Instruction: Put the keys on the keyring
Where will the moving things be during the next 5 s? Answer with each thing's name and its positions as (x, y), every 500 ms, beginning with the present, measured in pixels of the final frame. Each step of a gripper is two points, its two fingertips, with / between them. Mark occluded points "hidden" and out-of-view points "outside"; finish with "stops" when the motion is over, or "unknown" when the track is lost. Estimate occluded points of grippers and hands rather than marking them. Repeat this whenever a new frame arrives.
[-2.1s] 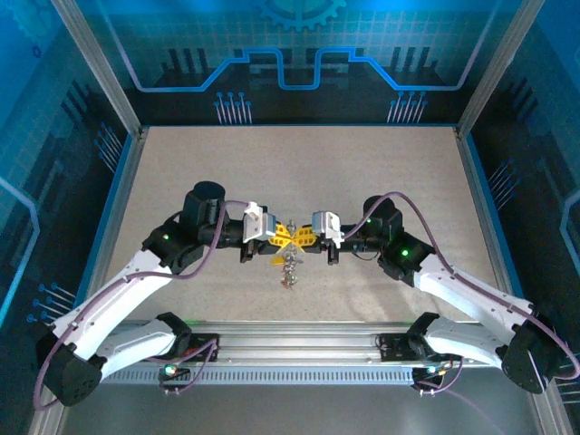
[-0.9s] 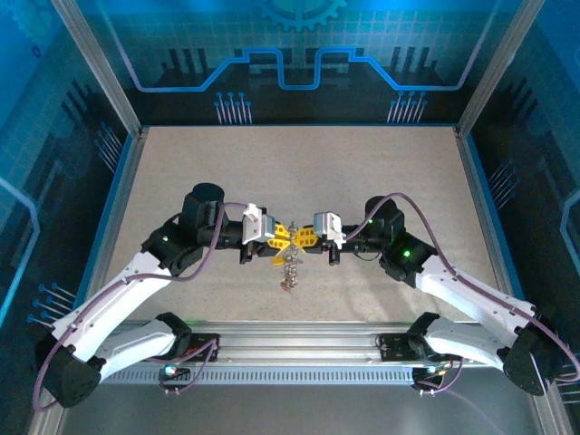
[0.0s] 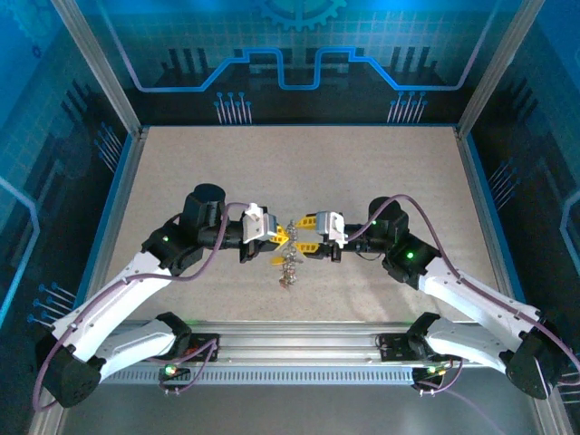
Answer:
large metal keyring with keys: (289, 256) (265, 250) (245, 246) (242, 247) stops
robot's left gripper: (288, 238)/(288, 238) (270, 229)/(271, 229) (237, 228)/(237, 228) (226, 231)/(227, 231) stops
robot's right gripper: (295, 244)/(296, 227) (297, 237)/(302, 216) (298, 256)/(300, 239) (286, 269)/(289, 256) (292, 268)/(287, 258) (290, 266)/(286, 260) (288, 259)/(285, 255) (287, 253)/(286, 250) stops

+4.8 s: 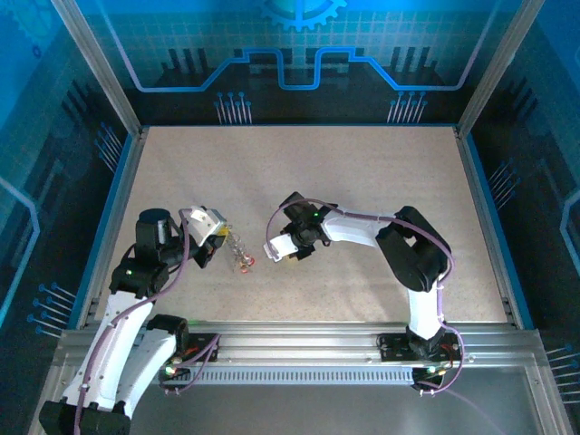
large metal keyring with keys: (237, 247) (238, 247) (245, 255) (259, 263) (265, 267) (269, 269) stops
key with yellow tag: hidden hidden (285, 237) (290, 244) (282, 257) (273, 265) (269, 258) stops
robot's left gripper: (226, 230)/(226, 230) (226, 230)/(226, 230) (234, 235)/(234, 235) (253, 247)/(253, 247) (262, 251)/(262, 251) stops
robot's right gripper: (288, 252)/(286, 247) (286, 251)/(285, 250) (283, 230)/(283, 230) (292, 241)/(292, 240) (291, 266)/(291, 265) (274, 261)/(275, 260) (273, 254)/(273, 253) (273, 256)/(273, 256) (273, 255)/(273, 255) (273, 254)/(274, 253) (274, 250)/(274, 250)

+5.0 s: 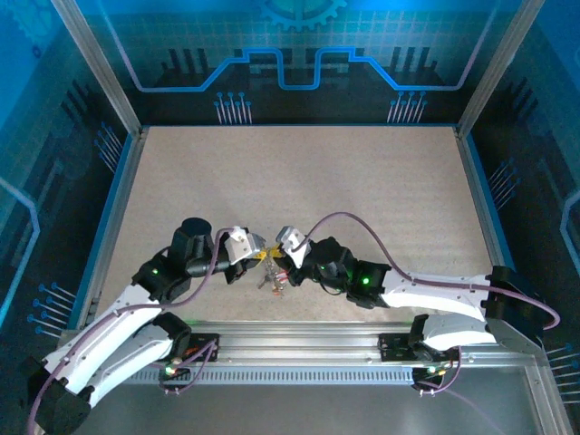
robot's left gripper: (265, 253)/(265, 253) (265, 253)/(265, 253) (265, 252)/(265, 252) (265, 252)/(265, 253) (269, 253)/(269, 254) (270, 252)/(270, 252) (272, 253)/(272, 254) (273, 251)/(275, 259) stops
robot's right gripper: (274, 250)/(274, 249) (277, 249)/(277, 248) (279, 250)/(282, 246) (285, 252)/(291, 241) (276, 256)/(276, 242) (280, 257)/(279, 248) (280, 254)/(280, 252) stops

